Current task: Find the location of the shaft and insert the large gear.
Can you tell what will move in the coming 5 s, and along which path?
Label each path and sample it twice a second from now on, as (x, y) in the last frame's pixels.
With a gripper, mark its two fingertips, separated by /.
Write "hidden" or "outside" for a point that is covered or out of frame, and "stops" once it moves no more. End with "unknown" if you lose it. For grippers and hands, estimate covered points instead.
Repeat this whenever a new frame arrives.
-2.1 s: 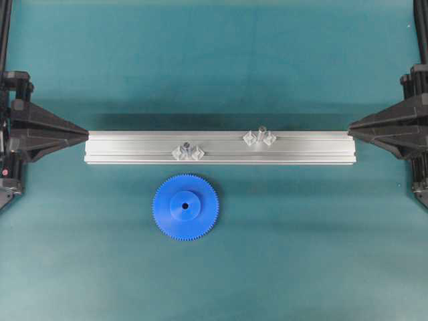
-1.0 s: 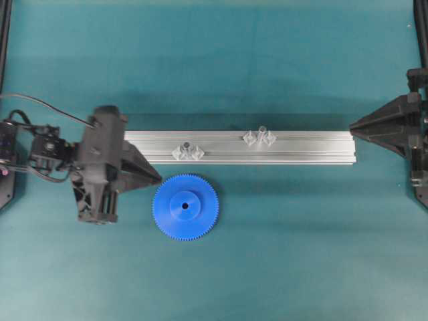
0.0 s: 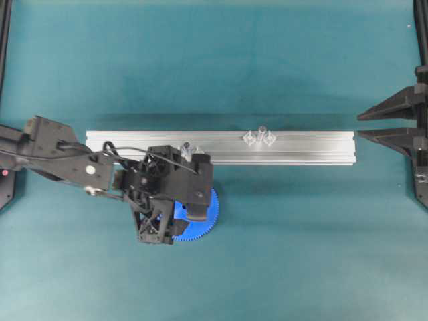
large blue gear: (185, 207) (185, 207) (185, 207) (185, 207) (185, 207) (187, 206) (201, 194) (230, 165) (256, 142) (264, 130) (264, 130)
left gripper: (191, 184)/(189, 223) (188, 187)/(185, 225) (188, 188)/(185, 225) (188, 189)/(185, 225) (188, 190)/(185, 223) (189, 191)/(187, 221) (203, 178)/(200, 209) (231, 148)/(228, 179) (257, 125)/(255, 156) (266, 113)/(265, 144) (266, 113)/(266, 144)
right gripper: (357, 118)/(357, 133) (358, 120)/(358, 135) (360, 120)/(360, 135) (361, 120)/(361, 135) (361, 120)/(361, 136) (361, 121)/(361, 136) (362, 120)/(362, 136) (364, 119)/(364, 135) (366, 117)/(366, 133) (369, 113)/(369, 130) (369, 113)/(369, 130)

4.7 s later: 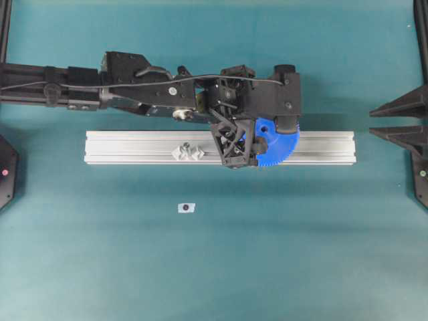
left gripper: (266, 114)/(266, 145) (266, 113)/(266, 144) (265, 112)/(265, 143) (264, 112)/(264, 143) (265, 111)/(266, 142) (266, 112)/(267, 142) (266, 112)/(267, 142) (266, 112)/(267, 142) (265, 111)/(266, 141) (266, 105)/(267, 138) (272, 94)/(273, 132)

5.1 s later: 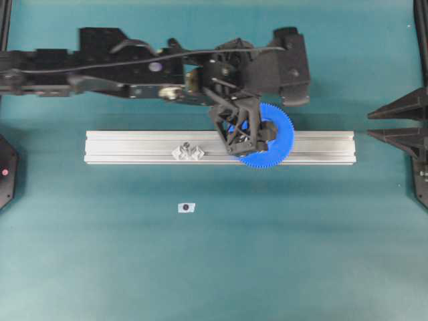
left gripper: (276, 90)/(276, 130) (265, 98)/(263, 141) (228, 106)/(234, 149) (205, 110)/(210, 153) (182, 114)/(186, 157) (167, 115)/(169, 158) (154, 117)/(156, 159) (147, 118)/(148, 159) (140, 120)/(140, 156) (133, 120)/(133, 156) (132, 120)/(132, 156)

